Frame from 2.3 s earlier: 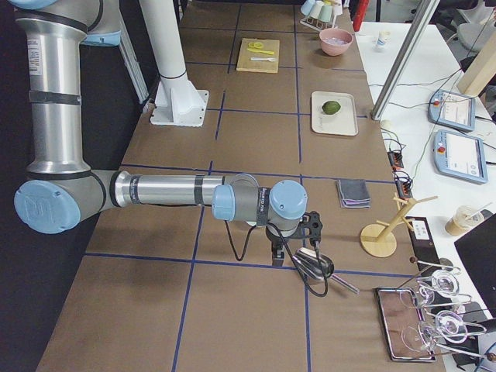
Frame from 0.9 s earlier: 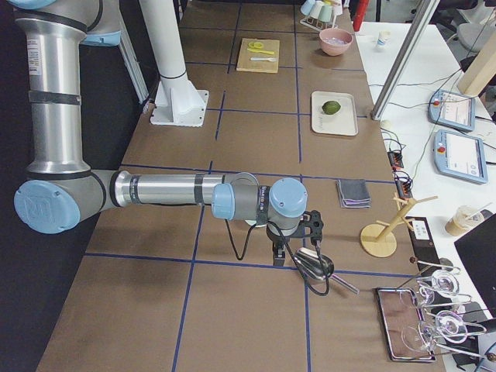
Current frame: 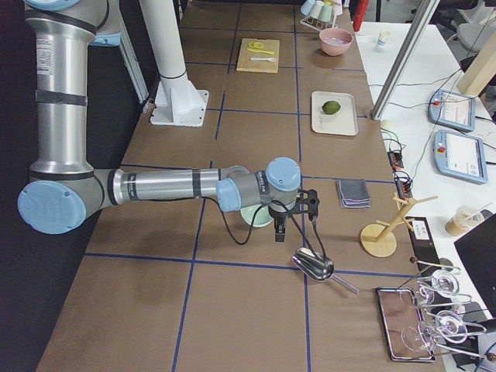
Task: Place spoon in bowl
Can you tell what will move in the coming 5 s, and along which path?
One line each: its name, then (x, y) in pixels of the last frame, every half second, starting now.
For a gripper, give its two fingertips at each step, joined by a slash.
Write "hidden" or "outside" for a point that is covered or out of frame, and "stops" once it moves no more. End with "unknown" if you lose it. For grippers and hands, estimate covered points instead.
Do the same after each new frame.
light green bowl: (257, 213) (257, 212) (258, 212) (258, 211) (266, 184) (274, 151) (276, 108) (268, 104) (265, 105) stops
robot's right gripper: (280, 212)/(279, 237) (266, 206)/(263, 228) (259, 216)/(255, 236) (258, 219)/(256, 228) (262, 199)/(262, 200) (275, 149)/(275, 150) (271, 111)/(271, 112) (266, 113)/(266, 114) (263, 115)/(263, 115) (263, 111)/(263, 115) (272, 100)/(272, 114)

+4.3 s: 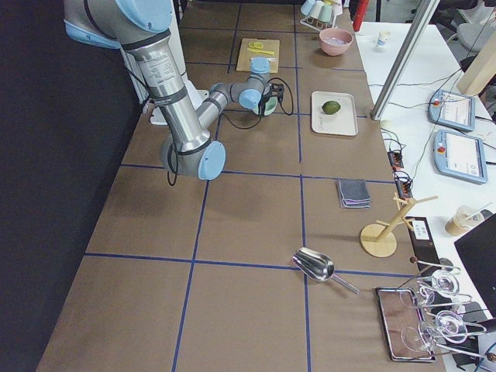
robot's left gripper: outside outside outside (275, 6)/(273, 12) (271, 29)/(269, 36) (273, 47)/(272, 55) (272, 52)/(271, 60) (268, 55)/(267, 63) (267, 57)/(266, 64) (266, 57)/(265, 62) (264, 59)/(264, 60)
robot's right gripper: (263, 114)/(263, 115) (266, 104)/(266, 114) (281, 104)/(280, 119) (295, 119)/(297, 133) (299, 138)/(303, 153) (296, 152)/(299, 169) (292, 165)/(295, 185) (291, 168)/(294, 188) stops

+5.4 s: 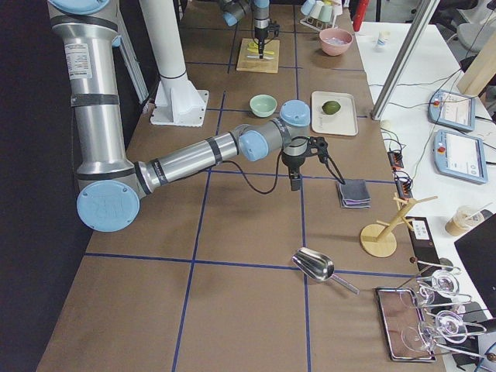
white spoon: (260, 57) (256, 71) (252, 84) (251, 91) (253, 96) (255, 100) (257, 105) stops
robot's left gripper: (262, 57)/(261, 58) (261, 59)/(261, 61) (253, 85)/(253, 86) (253, 93)/(253, 94) (256, 97)/(256, 99) (256, 95)/(256, 100) (264, 82)/(264, 91) (277, 54)/(276, 63) (290, 26)/(287, 34) (292, 3)/(289, 9) outside
robot's right gripper: (291, 169)/(294, 190) (291, 180)/(296, 201) (287, 205)/(292, 229) (286, 210)/(291, 234) (286, 209)/(291, 233) (286, 209)/(291, 233) (284, 212)/(289, 237) (283, 225)/(287, 252) (280, 228)/(282, 255) stops

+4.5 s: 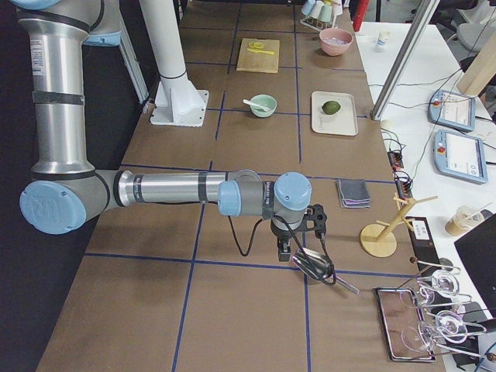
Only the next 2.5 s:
robot's left gripper: (293, 2)/(289, 8) outside outside outside stops

